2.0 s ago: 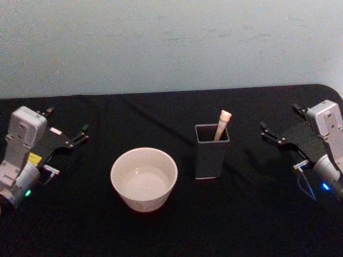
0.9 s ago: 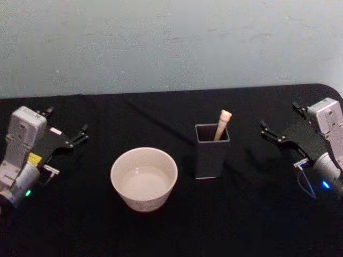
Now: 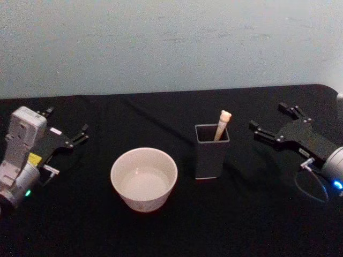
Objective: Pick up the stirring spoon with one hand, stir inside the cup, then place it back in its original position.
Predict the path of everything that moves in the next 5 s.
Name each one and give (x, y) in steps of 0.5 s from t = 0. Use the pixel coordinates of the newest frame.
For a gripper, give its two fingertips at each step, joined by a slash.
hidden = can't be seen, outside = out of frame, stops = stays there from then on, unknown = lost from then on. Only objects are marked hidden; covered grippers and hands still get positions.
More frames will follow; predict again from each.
robot's right gripper: (253, 124)/(281, 106) (233, 128)/(259, 110) (223, 129)/(247, 112) (217, 128)/(240, 110) (213, 127)/(237, 110) (213, 127)/(236, 110) (215, 125)/(234, 111) (221, 121)/(229, 115) (223, 120)/(228, 116) stops

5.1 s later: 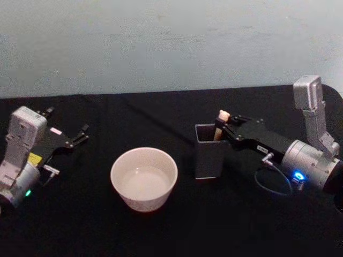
metal spoon with cream handle: (215, 141) (215, 133) (218, 115) (214, 96) (193, 101) (168, 133) (156, 152) (147, 164) (137, 162) (148, 156) (160, 151)
robot's right gripper: (220, 120)/(225, 117) (222, 108)/(227, 105) (228, 90)/(233, 87) (229, 65)/(234, 63) (203, 71)/(208, 68) (172, 105)/(176, 102) (159, 128)/(163, 124) (147, 141)/(151, 136) (135, 138)/(140, 133) (142, 123)/(147, 118) (160, 129)/(164, 124)

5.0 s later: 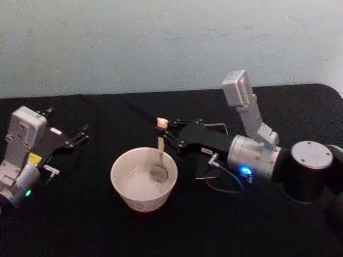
metal spoon with cream handle: (160, 151) (154, 164) (136, 168) (141, 150) (158, 147) (159, 162) (144, 171) (139, 158) (153, 150) (157, 161) (146, 171)
robot's right gripper: (160, 129)/(164, 124) (154, 150)/(158, 144) (134, 147)/(138, 140) (140, 128)/(145, 122) (158, 124)/(163, 119) (160, 141)/(164, 136) (142, 152)/(146, 146) (135, 133)/(140, 128) (152, 124)/(157, 119) (162, 142)/(166, 137) (145, 155)/(150, 149)

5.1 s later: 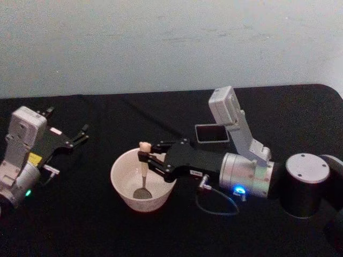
metal spoon with cream handle: (144, 173) (144, 158) (151, 159) (157, 156) (161, 138) (170, 120) (190, 102) (219, 96) (227, 104) (220, 123) (215, 139)
robot's right gripper: (143, 153)/(147, 147) (143, 136)/(147, 131) (157, 137)/(162, 131) (157, 136)/(162, 131) (159, 126)/(164, 121) (173, 90)/(179, 86) (198, 75)/(204, 72) (232, 68)/(238, 65) (235, 78)/(241, 75) (224, 99)/(230, 96) (218, 116)/(223, 113)

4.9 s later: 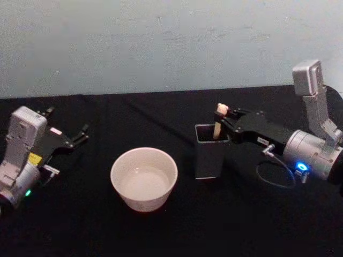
robot's right gripper: (219, 114)/(224, 110) (217, 121)/(222, 118) (218, 123)/(224, 120) (218, 123)/(224, 119) (216, 124)/(225, 118) (210, 127)/(230, 114) (214, 110)/(240, 98) (240, 90)/(270, 83) (238, 127)/(268, 118) stops

